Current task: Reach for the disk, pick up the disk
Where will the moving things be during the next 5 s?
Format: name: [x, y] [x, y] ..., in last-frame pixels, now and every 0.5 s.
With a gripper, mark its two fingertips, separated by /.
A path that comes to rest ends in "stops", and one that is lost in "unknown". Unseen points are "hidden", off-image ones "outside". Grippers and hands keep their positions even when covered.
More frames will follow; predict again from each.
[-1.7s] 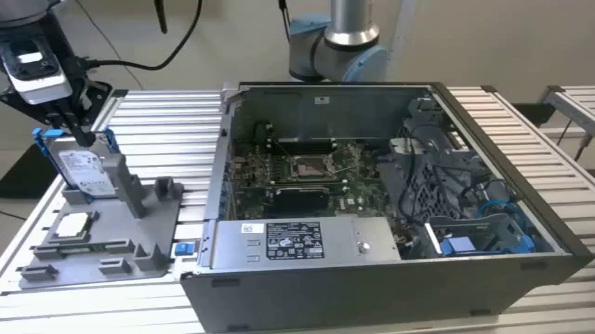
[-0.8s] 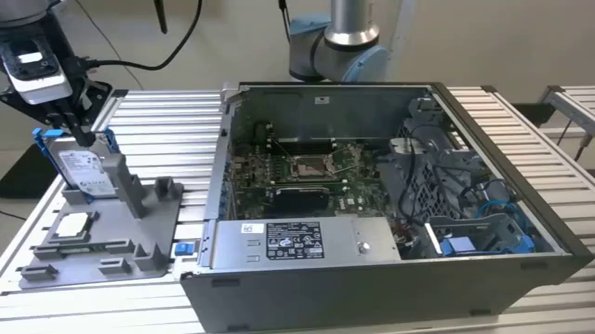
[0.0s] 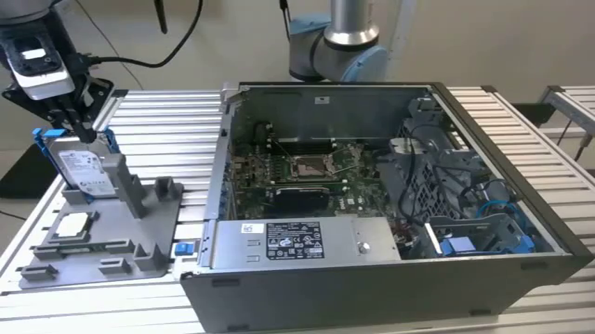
gripper: [89, 140]/[89, 140] [86, 133]/[86, 133] [75, 129]/[75, 129] [63, 126]/[63, 126] [54, 125]/[54, 125] [49, 125]/[49, 125] stops

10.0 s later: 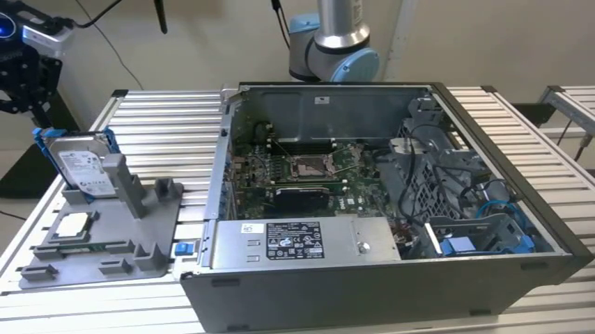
gripper: [44, 127]/[44, 127] [44, 127]/[44, 127] [45, 127]/[45, 127] [45, 127]/[45, 127] [46, 127]/[46, 127] [47, 127]/[47, 127] [47, 127]/[47, 127] [51, 118]/[38, 132] [57, 106]/[26, 138] stops

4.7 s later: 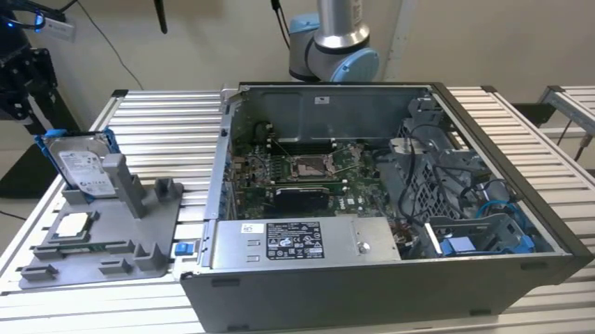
gripper: [57, 106]/[26, 138] [58, 107]/[28, 139] [61, 111]/[32, 143] [64, 115]/[35, 148] [67, 120]/[39, 152] [70, 124]/[43, 156] [73, 128]/[47, 161] [75, 132]/[50, 165] [77, 136]/[53, 169] [79, 139]/[56, 173] [81, 141]/[59, 174]

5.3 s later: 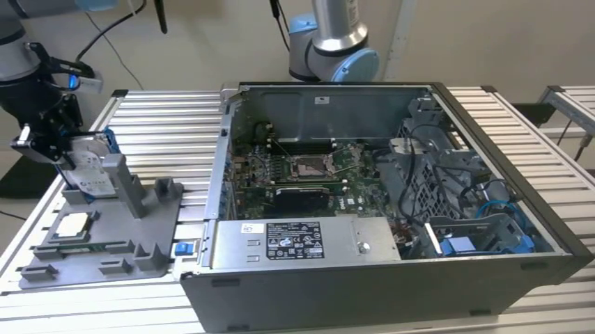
gripper: [82, 141]/[60, 174] [83, 141]/[61, 175] [83, 142]/[61, 176] [83, 143]/[61, 177] [81, 152]/[68, 172] [77, 165]/[77, 165] stops

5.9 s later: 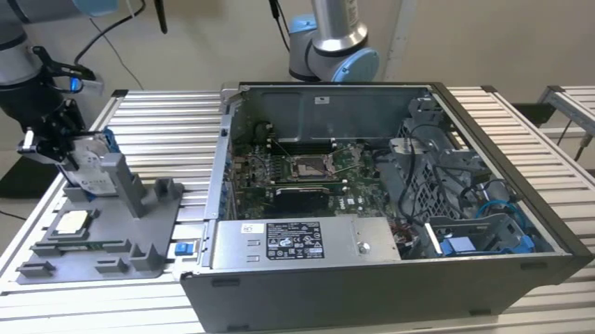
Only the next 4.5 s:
hard disk in blue caddy: [91, 164] [89, 161] [88, 158] [86, 155] [84, 152] [82, 148] [79, 143] [74, 135] [68, 125] [60, 112]
gripper: [76, 165]/[76, 165] [74, 162]/[74, 162] [72, 159]/[72, 159] [70, 155]/[70, 155] [67, 152]/[67, 152] [65, 148]/[65, 148] [61, 142]/[61, 142] [57, 135]/[57, 135] [50, 124]/[50, 124] [42, 112]/[42, 112]

